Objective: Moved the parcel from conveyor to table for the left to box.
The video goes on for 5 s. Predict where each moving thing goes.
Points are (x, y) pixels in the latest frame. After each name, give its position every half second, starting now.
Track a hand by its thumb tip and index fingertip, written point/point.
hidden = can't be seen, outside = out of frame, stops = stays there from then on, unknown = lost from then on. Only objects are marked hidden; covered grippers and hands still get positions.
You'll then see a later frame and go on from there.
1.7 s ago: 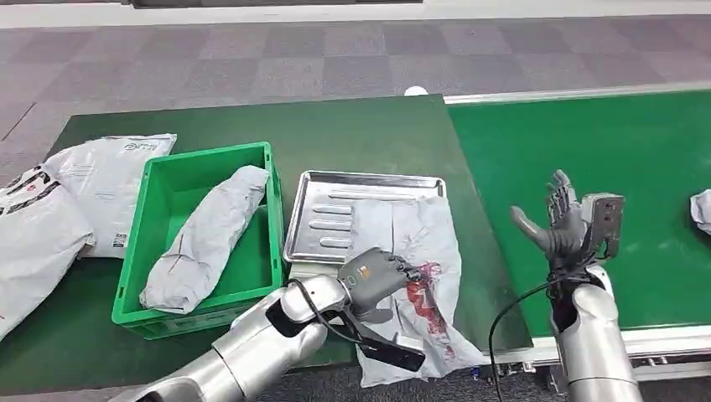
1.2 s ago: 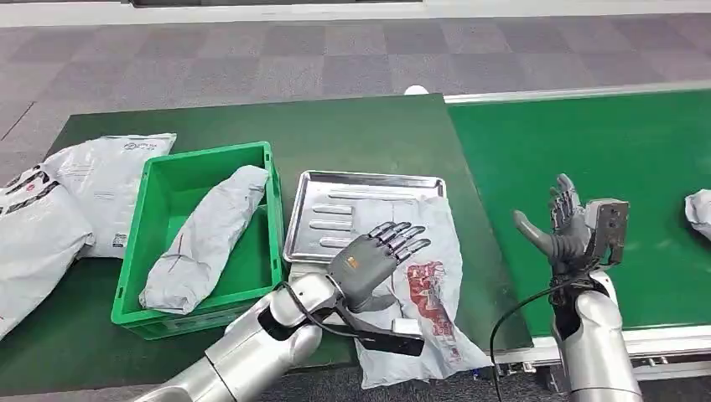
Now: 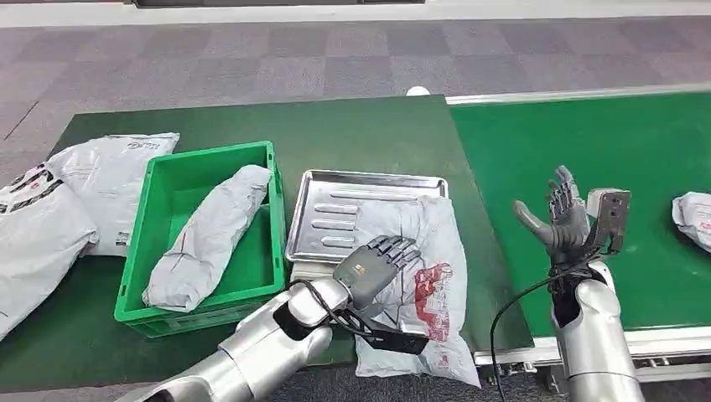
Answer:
crumpled grey mailer with red print: (413, 289) (414, 289) (415, 289) (412, 287) (405, 282) (377, 219) (309, 185) (246, 155) (234, 186) (226, 210) (227, 214)
left robot hand: (387, 308)/(421, 254) (393, 301)/(422, 259) (400, 295)/(422, 263) (395, 291)/(417, 260) (390, 266)/(413, 233) (355, 203)/(377, 168) (292, 182)/(291, 144) (233, 164)/(210, 124) (225, 192)/(193, 147) (220, 208)/(180, 160) (228, 200)/(188, 147)
right robot hand: (515, 202)/(562, 167) (515, 207)/(560, 171) (514, 212)/(559, 174) (514, 212)/(558, 174) (515, 213)/(557, 174) (511, 209)/(553, 170) (505, 215)/(546, 179) (499, 221)/(539, 187) (501, 230)/(541, 196) (503, 237)/(544, 203) (504, 237)/(545, 203)

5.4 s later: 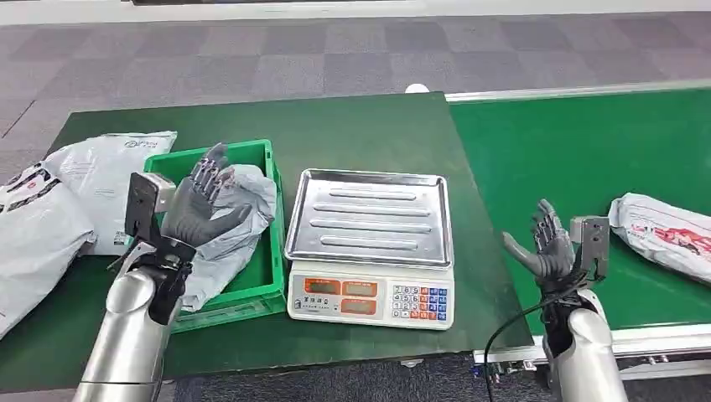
long white mailer with red print: (694, 255) (688, 255) (682, 255) (677, 256) (671, 257) (665, 257) (660, 257) (654, 258) (648, 258) (642, 258) (636, 258)
left robot hand: (251, 208)/(223, 143) (294, 221)/(284, 152) (329, 241)/(311, 173) (329, 250)/(309, 187) (322, 259)/(298, 199) (318, 257)/(292, 198) (314, 257)/(285, 198) (312, 259)/(281, 201) (313, 259)/(282, 201) (314, 259)/(283, 201) (329, 264)/(300, 206)
right robot hand: (504, 233)/(543, 200) (485, 230)/(527, 191) (445, 234)/(486, 188) (434, 237)/(475, 187) (429, 234)/(471, 181) (434, 234)/(480, 181) (454, 235)/(506, 185) (521, 246)/(580, 202) (539, 256)/(595, 214) (578, 265)/(630, 228) (611, 285)/(662, 260)

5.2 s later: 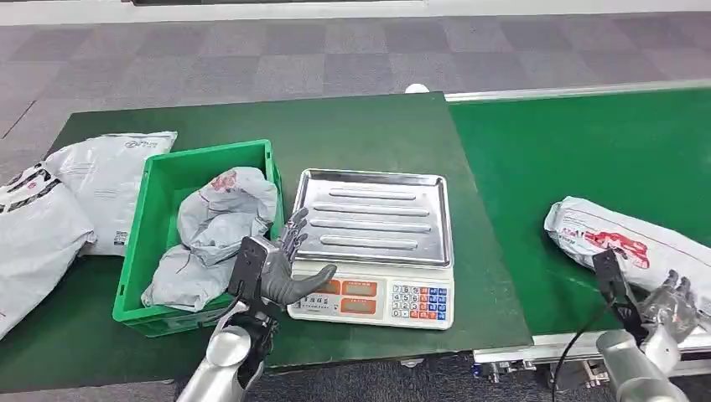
long white mailer with red print: (634, 258) (628, 258) (623, 259) (618, 260) (612, 260) (605, 261) (599, 262) (593, 262) (586, 262) (579, 261) (571, 260)
left robot hand: (336, 267)/(307, 209) (337, 268)/(308, 209) (337, 267)/(308, 205) (340, 267)/(313, 204) (343, 267)/(315, 203) (348, 269)/(322, 202) (352, 271)/(325, 202) (354, 272)/(327, 203) (350, 275)/(325, 206) (338, 276)/(313, 208) (323, 278)/(298, 211)
right robot hand: (622, 292)/(673, 272) (622, 292)/(673, 274) (607, 281)/(654, 253) (590, 269)/(637, 236) (579, 267)/(622, 235) (573, 272)/(615, 244) (571, 273)/(613, 247) (574, 276)/(617, 249) (570, 276)/(612, 250) (555, 272)/(592, 249) (539, 267)/(568, 248)

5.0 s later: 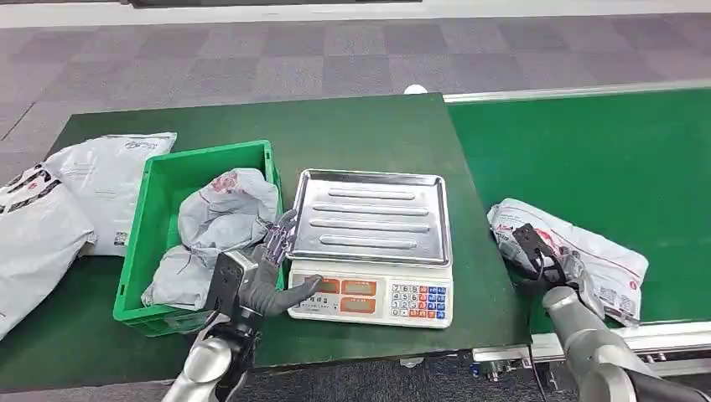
long white mailer with red print: (571, 260) (567, 260) (559, 253) (549, 210) (535, 155) (521, 146) (507, 137) (465, 147) (424, 157) (383, 167) (386, 211)
left robot hand: (322, 278)/(297, 211) (315, 273)/(289, 207) (309, 271)/(281, 205) (311, 271)/(283, 205) (312, 270)/(286, 203) (313, 269)/(286, 202) (314, 269)/(287, 201) (314, 265)/(286, 198) stops
right robot hand: (538, 267)/(567, 248) (535, 264)/(559, 252) (537, 258)/(563, 246) (537, 227)/(568, 212) (530, 185)/(561, 166) (518, 177)/(546, 155) (505, 169)/(530, 143) (473, 177)/(492, 149) (440, 185)/(454, 155) (407, 193)/(417, 161) (394, 209)/(402, 161)

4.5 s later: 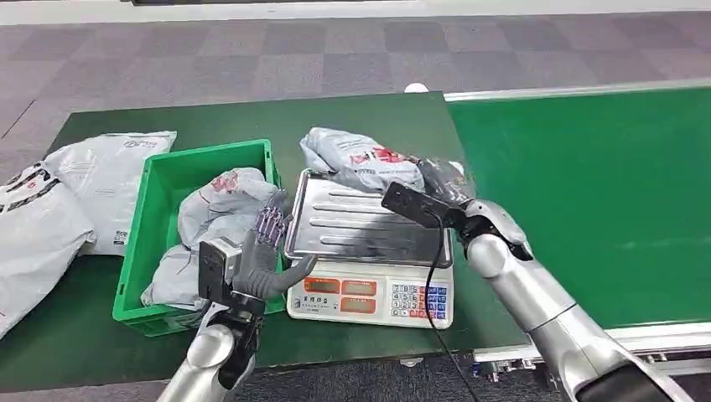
long white mailer with red print: (383, 167) (386, 211) (390, 211) (379, 212) (371, 220) (364, 225) (369, 224) (390, 219) (396, 217) (397, 213) (372, 172)
left robot hand: (314, 257)/(284, 192) (315, 260)/(287, 194) (313, 259)/(284, 195) (310, 255)/(281, 192) (309, 252)/(280, 188) (308, 248)/(280, 183) (316, 243)/(295, 179) (344, 240)/(351, 190) (353, 247)/(366, 207) (352, 248)/(368, 218) (326, 210)/(338, 180)
right robot hand: (407, 193)/(417, 161) (394, 209)/(402, 161) (404, 211)/(419, 169) (409, 209)/(409, 170) (397, 215)/(393, 164) (390, 217)/(380, 158) (409, 195)/(401, 148) (459, 157)/(498, 127) (475, 169)/(522, 140) (480, 173)/(525, 145) (484, 179)/(529, 150)

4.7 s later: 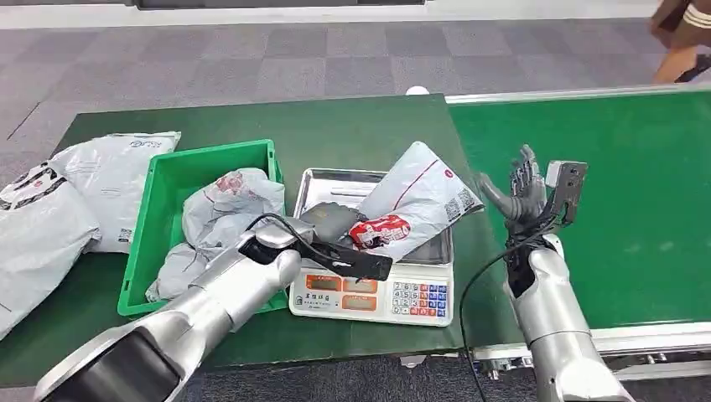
crumpled grey mailer with red print: (231, 215) (230, 215) (229, 215) (229, 215) (229, 215) (233, 218) (240, 221) (250, 227) (247, 225) stops
long white mailer with red print: (397, 211) (356, 145) (315, 80) (253, 77) (191, 73) (181, 187) (213, 188) (231, 183) (221, 182) (214, 182) (213, 182)
left robot hand: (351, 247)/(368, 219) (309, 186)/(318, 154) (268, 126)/(268, 89) (209, 117)/(204, 82) (150, 109)/(141, 74) (139, 220)/(138, 183) (180, 239)/(173, 201) (203, 234)/(173, 191) (230, 211)/(188, 149) (250, 197)/(203, 124) (273, 196)/(236, 130)
right robot hand: (481, 174)/(526, 145) (486, 182)/(531, 153) (490, 190)/(537, 160) (494, 190)/(542, 158) (499, 191)/(548, 157) (522, 217)/(570, 183) (526, 218)/(576, 184) (512, 207)/(556, 170) (491, 187)/(508, 157) (478, 176)/(480, 147) (457, 180)/(462, 143)

